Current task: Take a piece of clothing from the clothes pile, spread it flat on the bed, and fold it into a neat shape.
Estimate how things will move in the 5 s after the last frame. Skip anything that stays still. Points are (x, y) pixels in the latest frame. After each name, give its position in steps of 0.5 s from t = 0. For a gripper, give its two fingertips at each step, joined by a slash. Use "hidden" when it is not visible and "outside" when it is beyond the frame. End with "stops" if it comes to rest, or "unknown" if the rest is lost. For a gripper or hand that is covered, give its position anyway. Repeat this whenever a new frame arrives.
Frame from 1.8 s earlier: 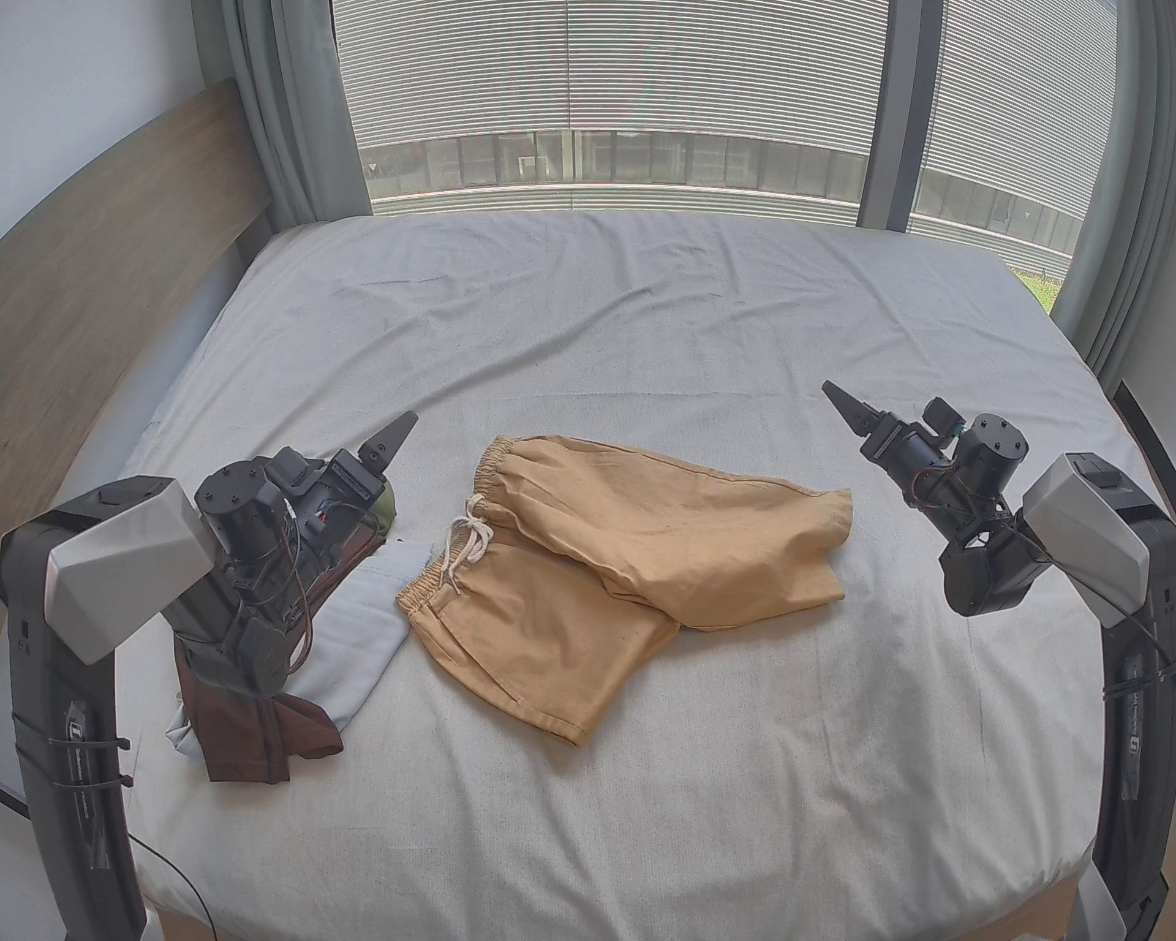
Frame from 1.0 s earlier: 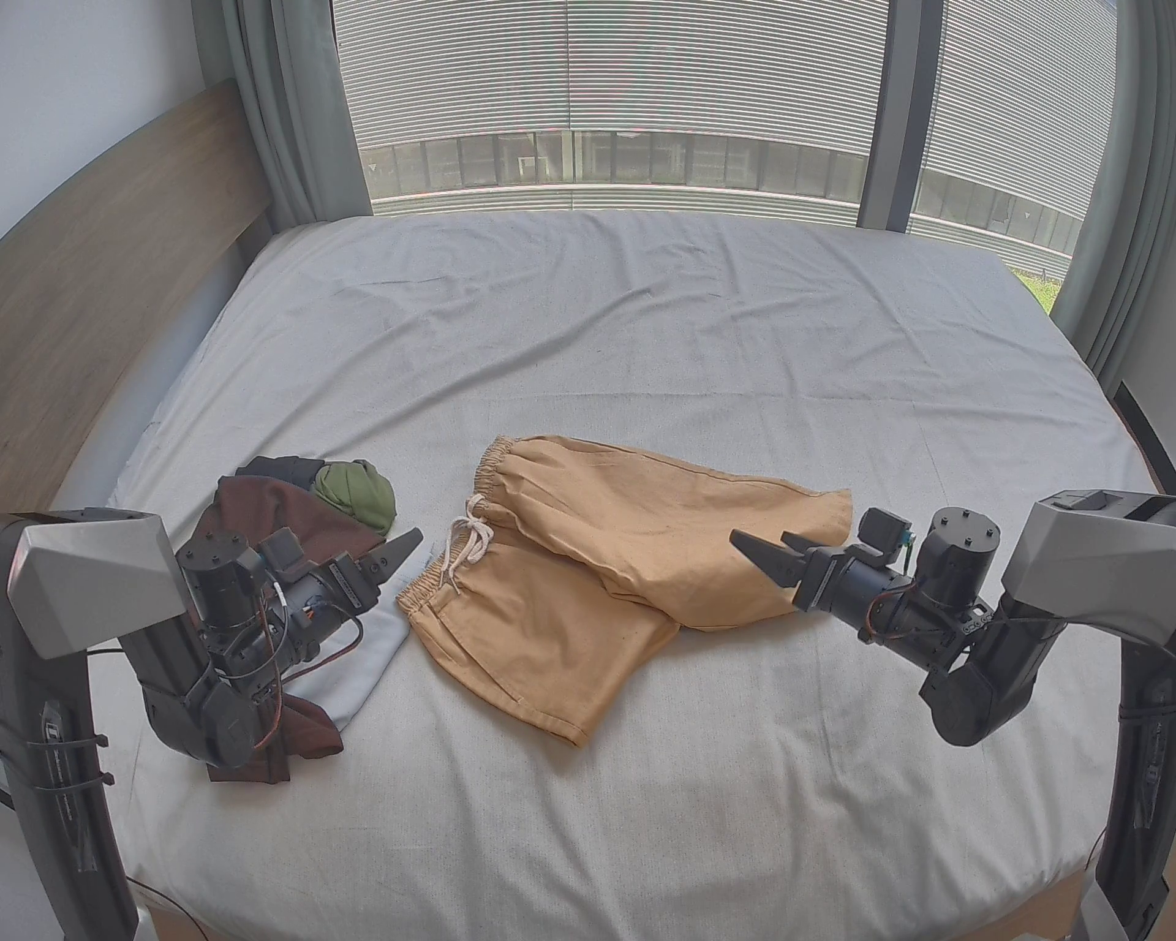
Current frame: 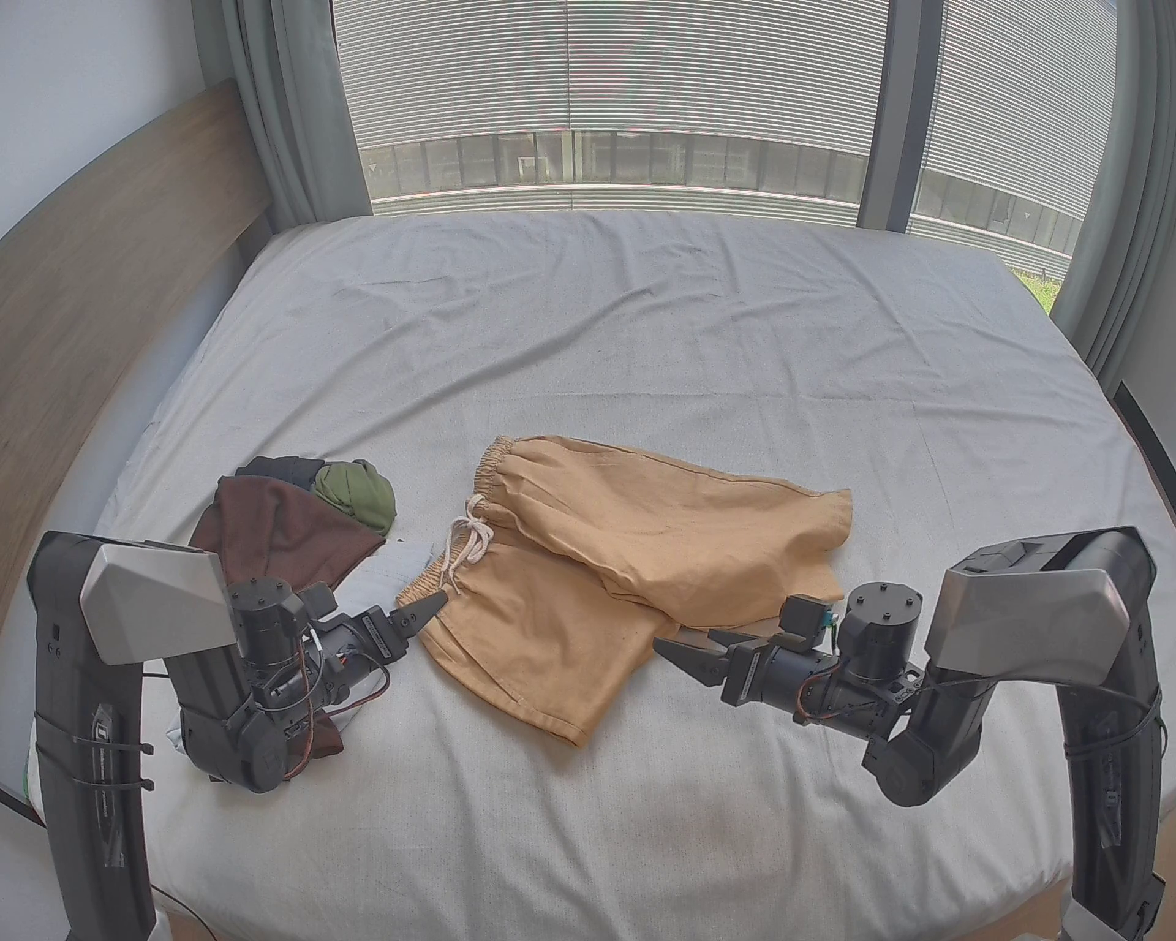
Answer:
tan drawstring shorts: (612, 568) (612, 568) (612, 568) (612, 568) (614, 572) (614, 573) (614, 573) (614, 576) (621, 587) (628, 589) (629, 570)
robot's right gripper: (658, 635)/(712, 627) (628, 655)/(680, 653) (603, 668)/(656, 666) (595, 674)/(600, 674) (622, 699)/(625, 699) (628, 698)/(633, 698) (579, 704)/(635, 703) (581, 678)/(601, 678) (606, 693)/(609, 693) (608, 708)/(610, 708) (563, 621)/(566, 622)

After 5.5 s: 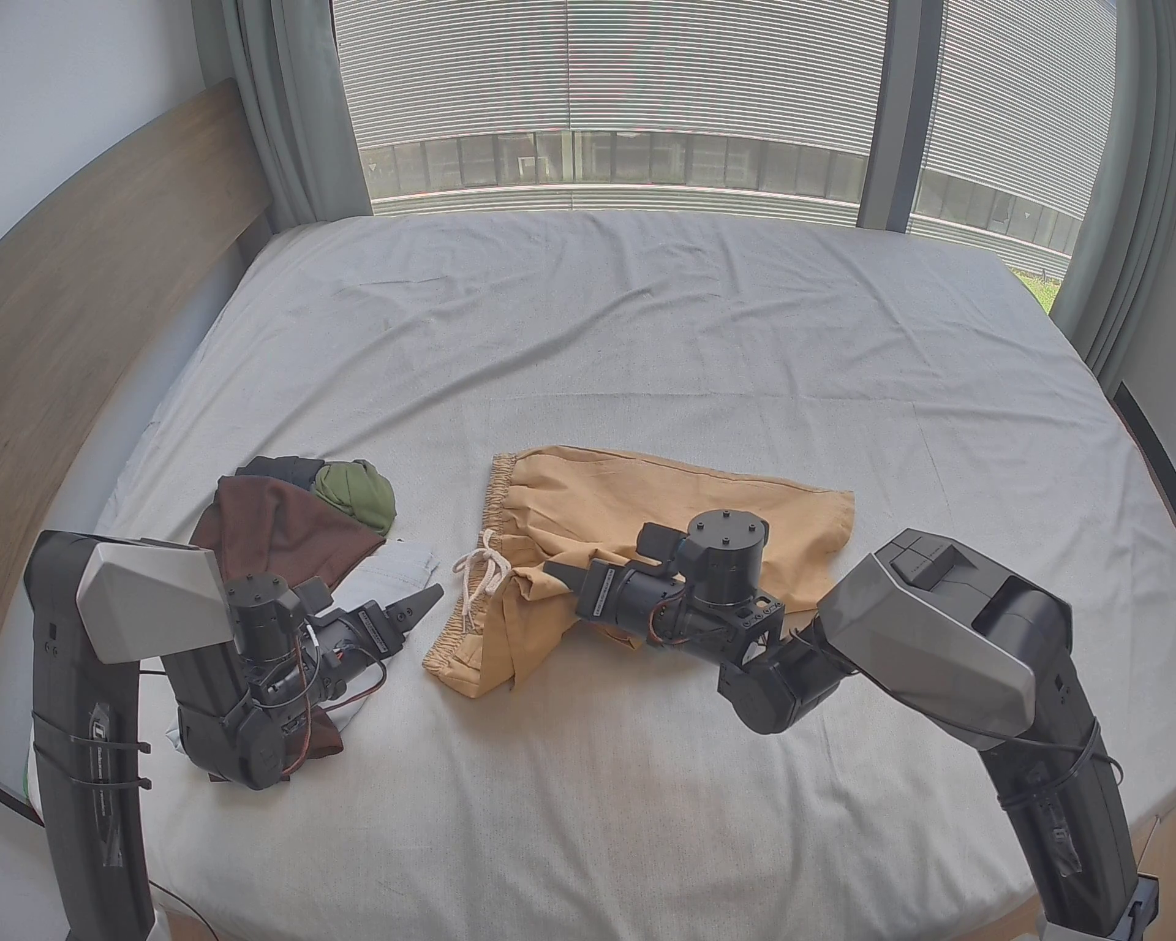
tan drawstring shorts: (630, 555) (632, 550) (632, 550) (632, 548) (630, 551) (630, 551) (630, 551) (630, 552) (631, 558) (634, 569) (641, 587)
robot's right gripper: (549, 559)/(551, 560) (527, 526)/(530, 527) (515, 532)/(553, 541) (513, 505)/(576, 524) (549, 572)/(620, 585) (586, 613)/(656, 631) (591, 615)/(657, 639) (621, 627)/(628, 629) (636, 638)/(641, 640) (694, 643)/(699, 645) (769, 638)/(773, 639)

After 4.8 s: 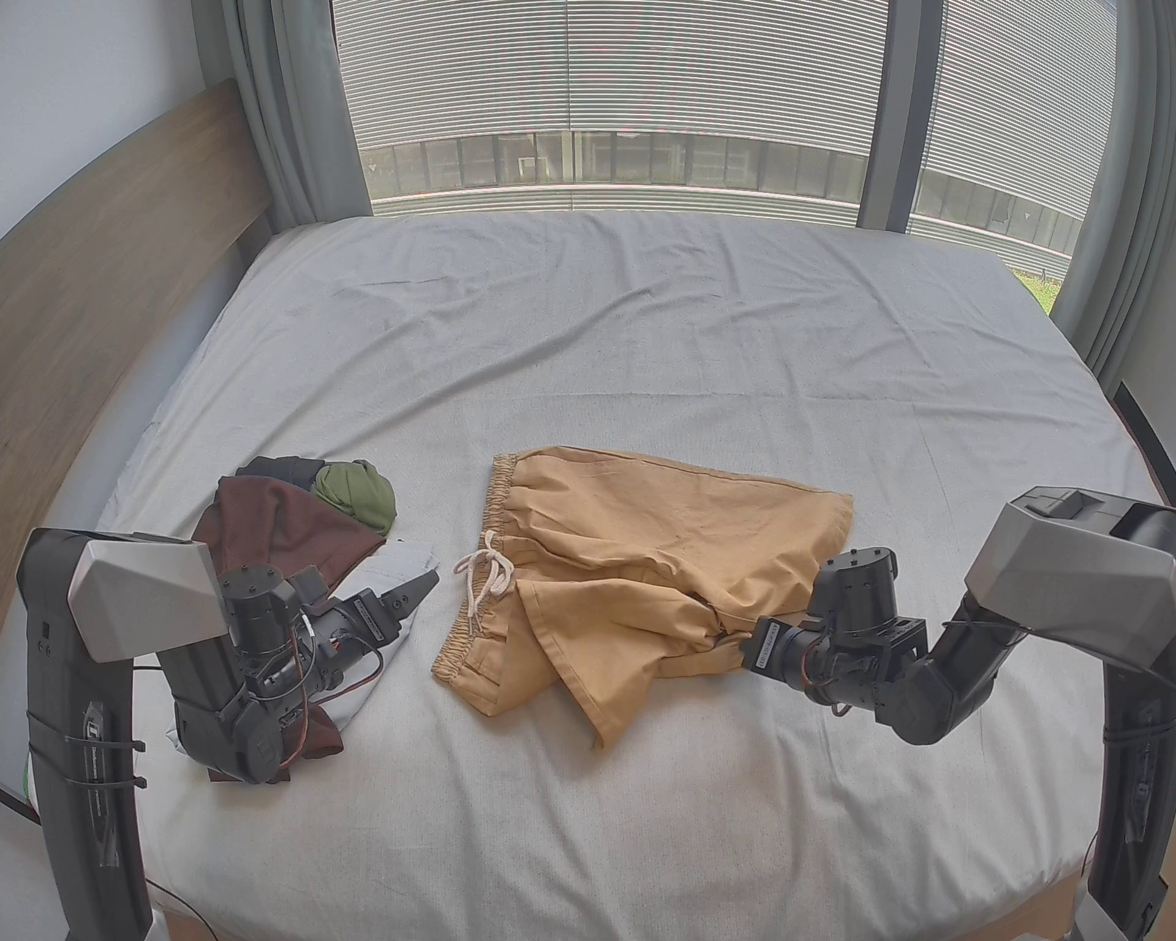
tan drawstring shorts: (638, 579) (645, 599) (647, 603) (649, 607) (650, 610) (650, 610) (650, 610) (650, 604) (647, 593) stops
robot's right gripper: (743, 639)/(747, 640) (814, 628)/(818, 629) (846, 623)/(850, 625) (857, 626)/(860, 628) (832, 618)/(892, 638) (759, 680)/(825, 687) (744, 725)/(796, 727) (730, 731)/(733, 731) (706, 651)/(709, 651) (674, 641)/(714, 648) (714, 649)/(779, 660)

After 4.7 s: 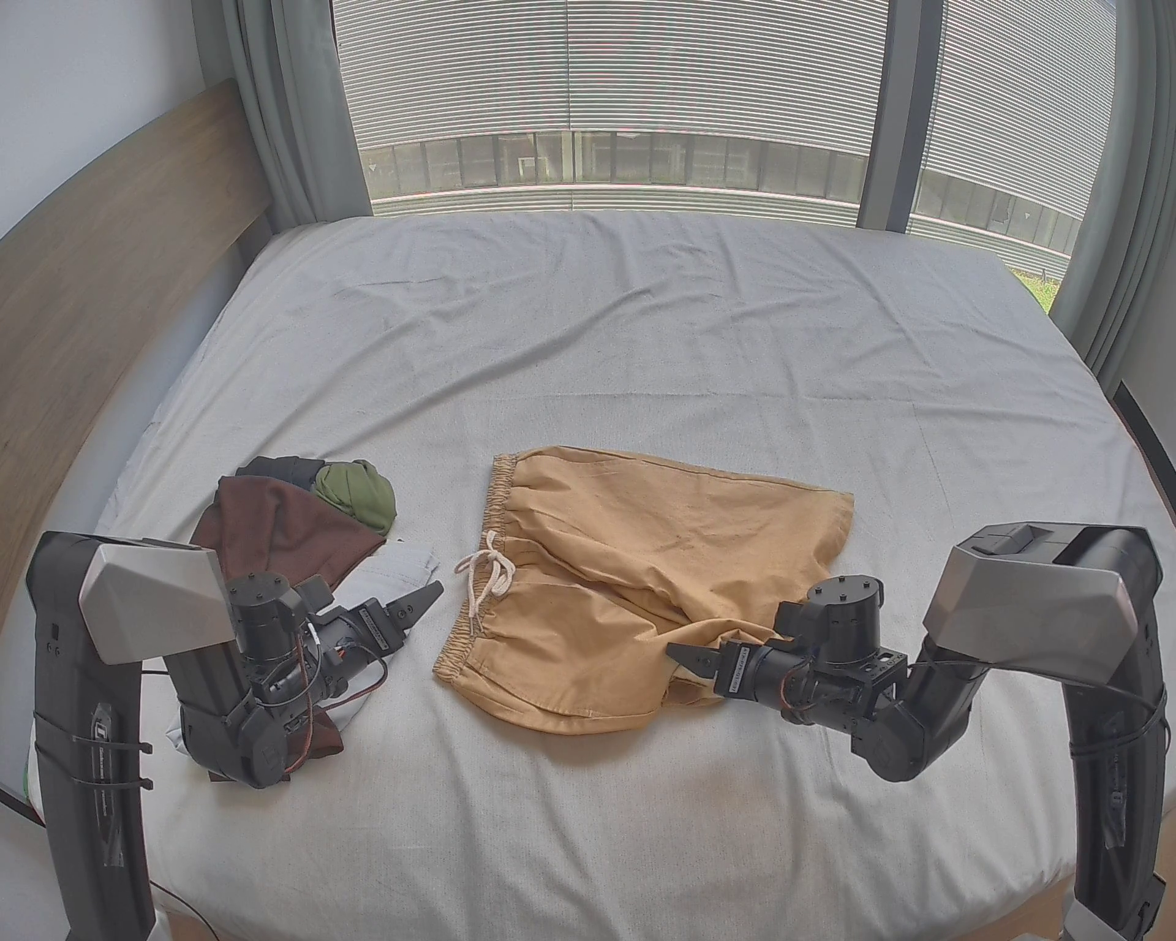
robot's right gripper: (671, 641)/(735, 651) (740, 665)/(804, 677) (750, 686)/(810, 698) (754, 676)/(801, 686) (778, 682)/(780, 682) (832, 697)/(835, 698) (859, 707)/(862, 708) (786, 731)/(848, 736) (724, 738)/(786, 749) (711, 749)/(777, 762) (730, 748)/(762, 755)

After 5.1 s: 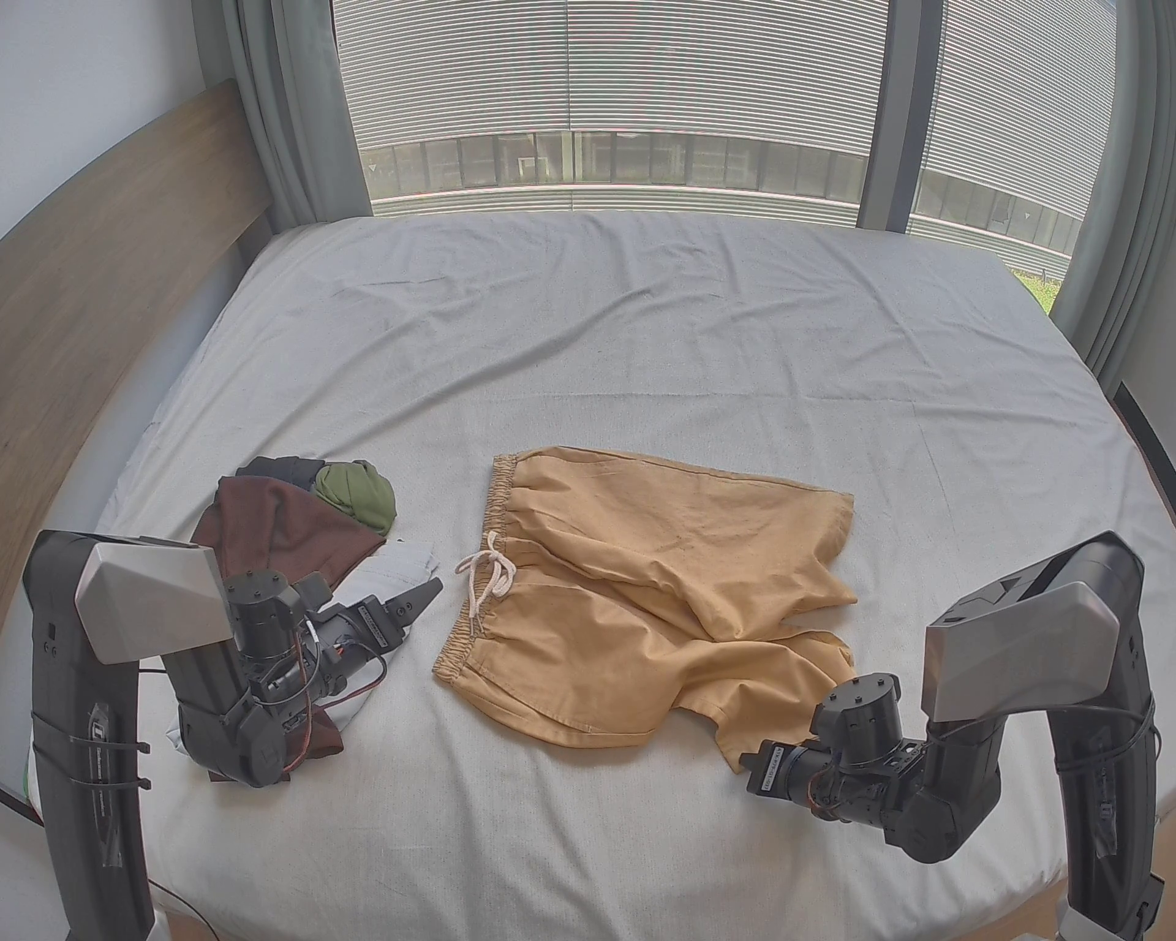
tan drawstring shorts: (658, 601) (659, 604) (663, 609) (663, 610) (663, 611) (663, 611) (663, 612) (662, 614) (658, 619) (657, 620) (652, 630)
robot's left gripper: (386, 605)/(437, 582) (388, 606)/(439, 583) (399, 615)/(451, 593) (414, 632)/(469, 616) (420, 641)/(476, 626) (437, 665)/(492, 646) (460, 656)/(470, 653) (444, 670)/(448, 669) (440, 659)/(444, 657) (440, 656)/(445, 655) (425, 679)/(430, 678)
robot's right gripper: (742, 751)/(754, 753) (767, 763)/(771, 764) (827, 774)/(830, 774) (805, 775)/(852, 778) (794, 761)/(860, 766) (794, 764)/(860, 769) (794, 766)/(861, 770) (790, 798)/(859, 798) (763, 782)/(833, 783) (797, 782)/(804, 782) (824, 785)/(827, 784)

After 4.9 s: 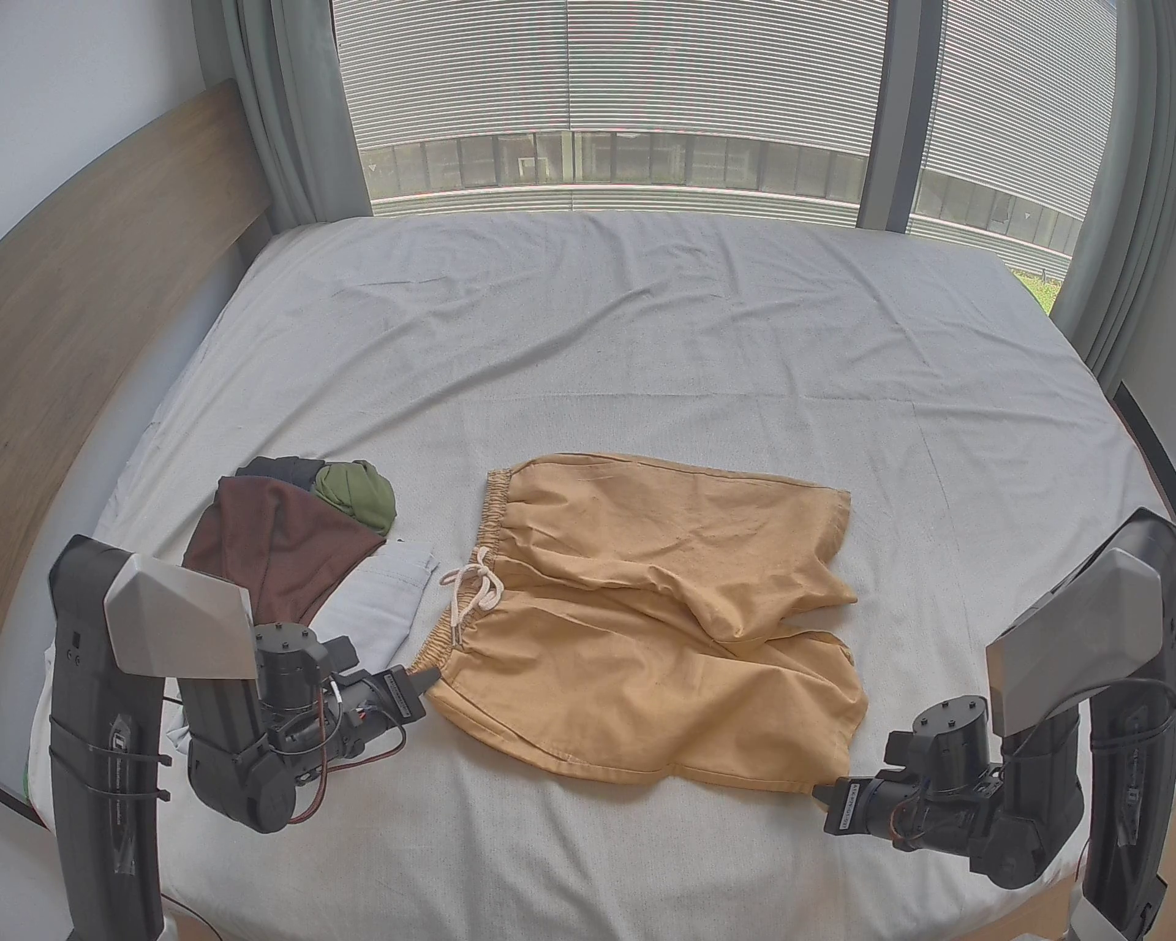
tan drawstring shorts: (654, 625) (643, 652) (643, 661) stops
robot's left gripper: (432, 670)/(436, 669) (393, 719)/(397, 718) (392, 745)/(397, 744) (366, 710)/(426, 707) (378, 670)/(437, 667) (383, 676)/(442, 673) (385, 684)/(444, 680) stops
robot's right gripper: (817, 784)/(820, 784) (841, 797)/(845, 797) (846, 815)/(849, 814) (823, 757)/(883, 757) (826, 656)/(883, 671) (803, 650)/(853, 674) (805, 618)/(844, 653) (846, 587)/(882, 626) (838, 621)/(877, 655) (847, 650)/(858, 659) (854, 652)/(856, 654)

